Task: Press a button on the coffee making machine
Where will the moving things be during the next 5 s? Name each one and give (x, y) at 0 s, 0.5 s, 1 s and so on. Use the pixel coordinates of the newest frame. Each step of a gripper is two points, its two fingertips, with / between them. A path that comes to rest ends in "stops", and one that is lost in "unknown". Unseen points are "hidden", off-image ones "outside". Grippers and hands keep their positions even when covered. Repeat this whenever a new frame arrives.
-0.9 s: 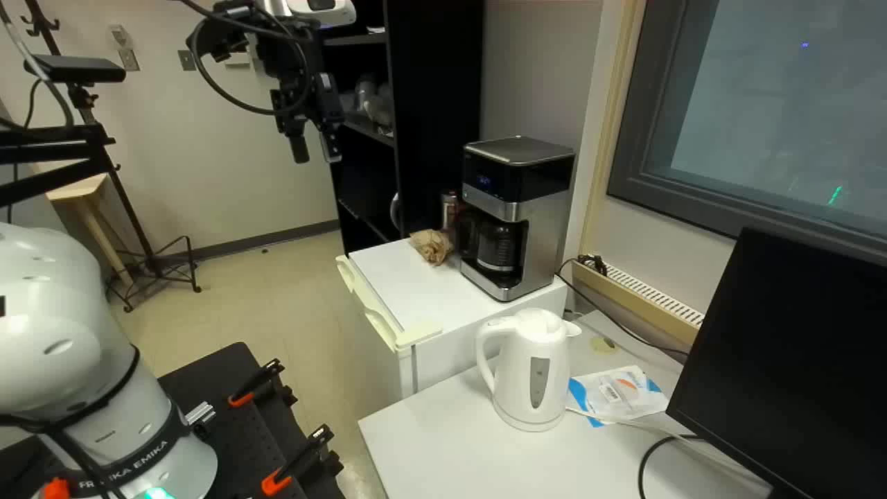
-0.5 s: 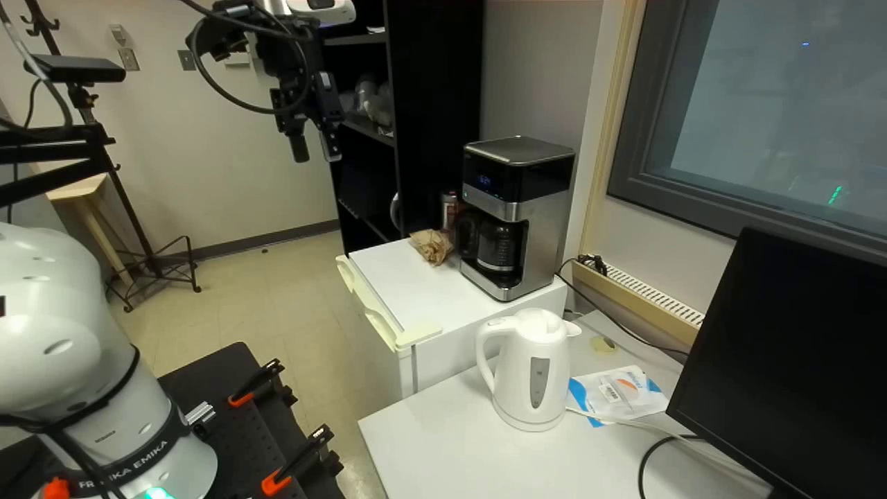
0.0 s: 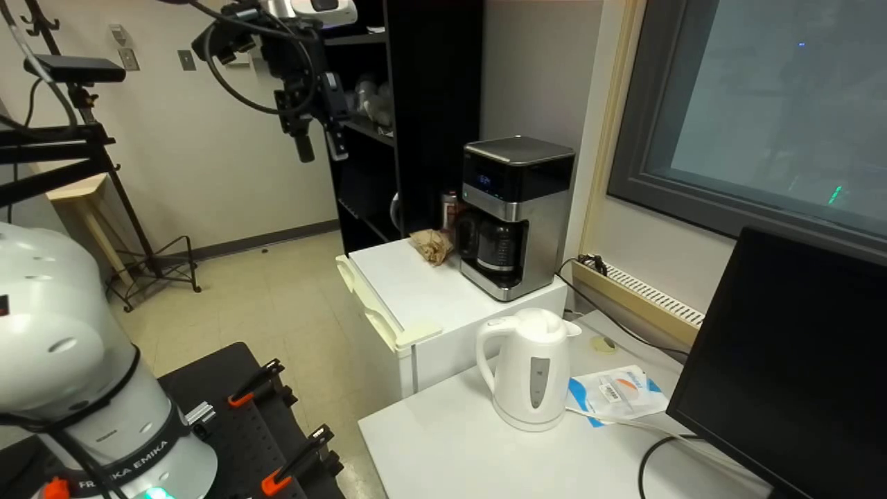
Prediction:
gripper: (343, 159)/(314, 162) (384, 161)/(349, 169) (423, 164)/(388, 179) (441, 177)/(423, 186) (452, 193)/(451, 193) (474, 198)/(473, 199) (486, 201)/(486, 201) (495, 202)/(494, 203) (494, 204)/(493, 205) (480, 197)/(480, 197) (456, 197)/(455, 198)

